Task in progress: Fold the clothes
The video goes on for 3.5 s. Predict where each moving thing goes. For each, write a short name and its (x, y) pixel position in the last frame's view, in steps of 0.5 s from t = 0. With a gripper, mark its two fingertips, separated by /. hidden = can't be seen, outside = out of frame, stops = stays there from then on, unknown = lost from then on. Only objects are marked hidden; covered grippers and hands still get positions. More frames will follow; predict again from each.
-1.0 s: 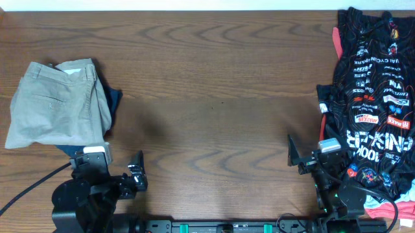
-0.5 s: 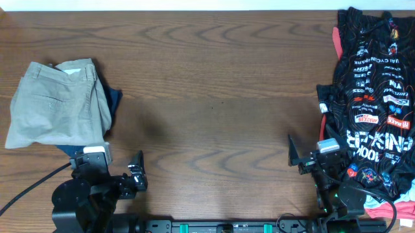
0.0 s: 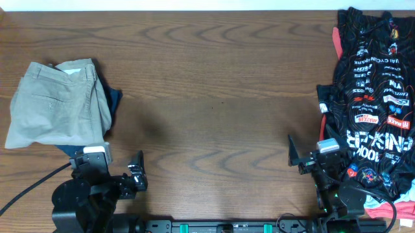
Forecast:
robot's left gripper: (104, 154)/(142, 153) (104, 156)/(142, 155) (110, 151)/(146, 152) (106, 130)/(142, 129) stops

